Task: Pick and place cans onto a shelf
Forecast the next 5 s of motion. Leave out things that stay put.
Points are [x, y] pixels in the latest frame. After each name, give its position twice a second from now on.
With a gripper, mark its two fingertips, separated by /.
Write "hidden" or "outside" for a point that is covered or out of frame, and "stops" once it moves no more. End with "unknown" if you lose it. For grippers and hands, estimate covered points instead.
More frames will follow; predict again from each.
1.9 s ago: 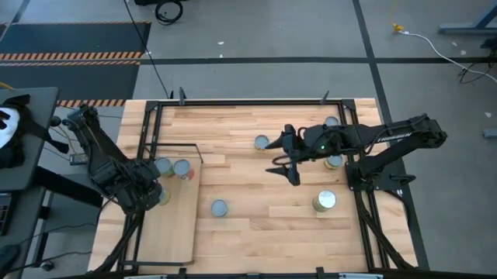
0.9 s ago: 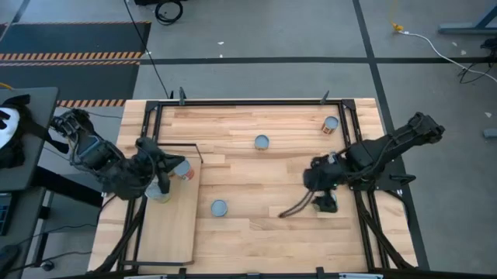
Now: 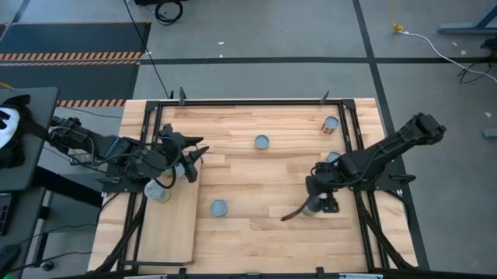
large can with yellow-green label: [312, 206] [272, 194] [267, 190] [262, 185] [261, 185] [261, 185] [262, 186] [262, 186] [262, 188] hidden hidden
robot's left gripper: [204, 139]/[209, 147] [208, 141]/[213, 150] [231, 153]/[238, 169] [249, 164]/[252, 180] [255, 179]/[257, 196] [259, 177]/[262, 193] [259, 178]/[263, 194] [259, 178]/[262, 192] [262, 177]/[265, 195] [255, 176]/[258, 192] [221, 176]/[221, 193]
robot's right gripper: [317, 201]/[315, 185] [277, 188]/[277, 172] [281, 165]/[283, 148] [305, 149]/[311, 134] [300, 168]/[305, 153] [270, 182]/[276, 168] [266, 180]/[272, 167] [271, 183]/[276, 169] [266, 184]/[270, 170] [267, 184]/[271, 170] [277, 178]/[281, 163]

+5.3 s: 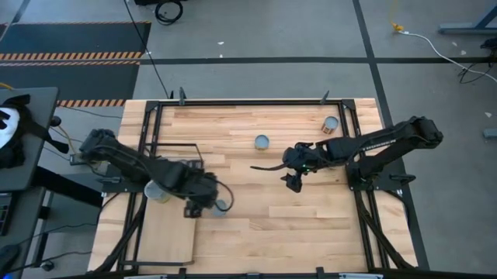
robot's left gripper: [202, 181]/[202, 199] [182, 180]/[185, 197] [185, 180]/[188, 198] [188, 180]/[191, 197] [185, 179]/[188, 196] [185, 181]/[187, 194] [193, 178]/[194, 195] [176, 169]/[175, 185] [181, 168]/[182, 184] [183, 164]/[184, 181] [183, 158]/[185, 163]

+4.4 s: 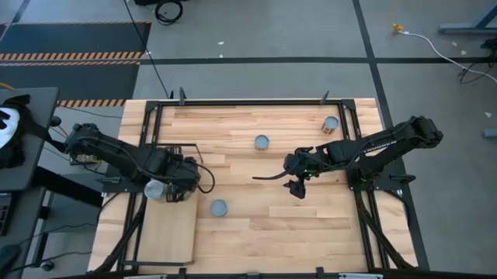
robot's left gripper: [182, 167]/[183, 184] [183, 156]/[186, 164] [183, 165]/[183, 165] [183, 164]/[183, 164] [183, 160]/[183, 160] [163, 167]/[163, 167] [162, 166]/[162, 166] [160, 165]/[160, 165] [150, 190]/[150, 190] [152, 183]/[152, 183] [155, 175]/[155, 175]
robot's right gripper: [284, 185]/[287, 171] [280, 184]/[283, 170] [284, 193]/[286, 179] [286, 195]/[288, 181] stops

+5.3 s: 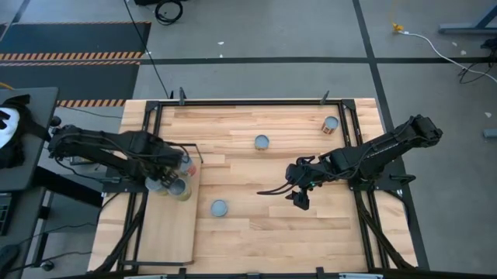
short silver can: [219, 208] [219, 208] [219, 208] [219, 208] [219, 208] [219, 208] [219, 208] [219, 208] [216, 212] [207, 222] hidden
robot's left gripper: [157, 177]/[157, 177] [165, 187]/[165, 187] [182, 191]/[182, 192] [183, 187]/[184, 187] [185, 183]/[185, 183] [215, 179]/[217, 191] [221, 192]/[222, 201] [223, 198]/[223, 203] [218, 203]/[218, 203] [187, 220]/[187, 221] [157, 215]/[157, 215]
robot's right gripper: [286, 198]/[288, 184] [285, 196]/[288, 182] [285, 196]/[287, 182] [285, 196]/[288, 183] [285, 196]/[288, 183] [282, 189]/[287, 176] [284, 194]/[289, 181] [285, 196]/[289, 183] [295, 194]/[298, 179] [290, 190]/[294, 176] [291, 192]/[295, 179]

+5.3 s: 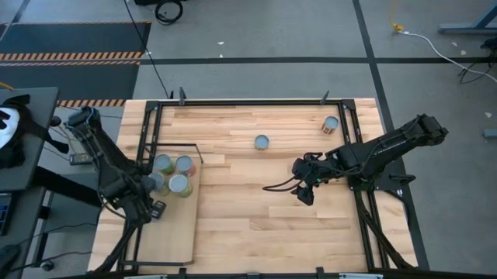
small can with grey lid: [262, 143] [262, 143] [262, 143] [262, 143] [262, 143] [262, 143] hidden hidden hidden [247, 183] [246, 195]
robot's left gripper: [147, 208]/[147, 208] [149, 207]/[149, 207] [145, 205]/[150, 208] [145, 205]/[152, 208] [142, 213]/[148, 217] [142, 213]/[148, 217] [181, 147]/[186, 151] [189, 139]/[194, 145] [189, 138]/[194, 144] [195, 144]/[200, 150] [210, 160]/[214, 167]
robot's right gripper: [291, 193]/[295, 179] [291, 193]/[295, 179] [291, 192]/[295, 178] [290, 189]/[294, 175] [291, 189]/[295, 175] [286, 182]/[289, 168] [260, 160]/[262, 146] [261, 154]/[263, 146] [258, 160]/[258, 160] [250, 195]/[249, 194] [252, 205]/[249, 197]

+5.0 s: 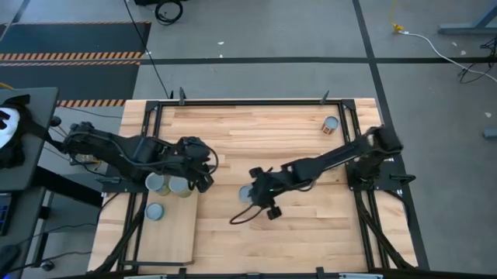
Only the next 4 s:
robot's left gripper: [210, 160]/[214, 167] [229, 167]/[234, 173] [236, 179]/[245, 185] [237, 187]/[245, 192] [239, 188]/[244, 191] [242, 191]/[243, 191] [218, 205]/[218, 205] [171, 217]/[172, 217] [173, 215]/[173, 215]
robot's right gripper: [252, 205]/[249, 197] [287, 193]/[284, 182] [306, 216]/[302, 206] [305, 220]/[302, 209] [302, 216]/[299, 205] [300, 212]/[297, 201] [300, 211]/[297, 200] [297, 205]/[295, 194] [295, 203]/[293, 192]

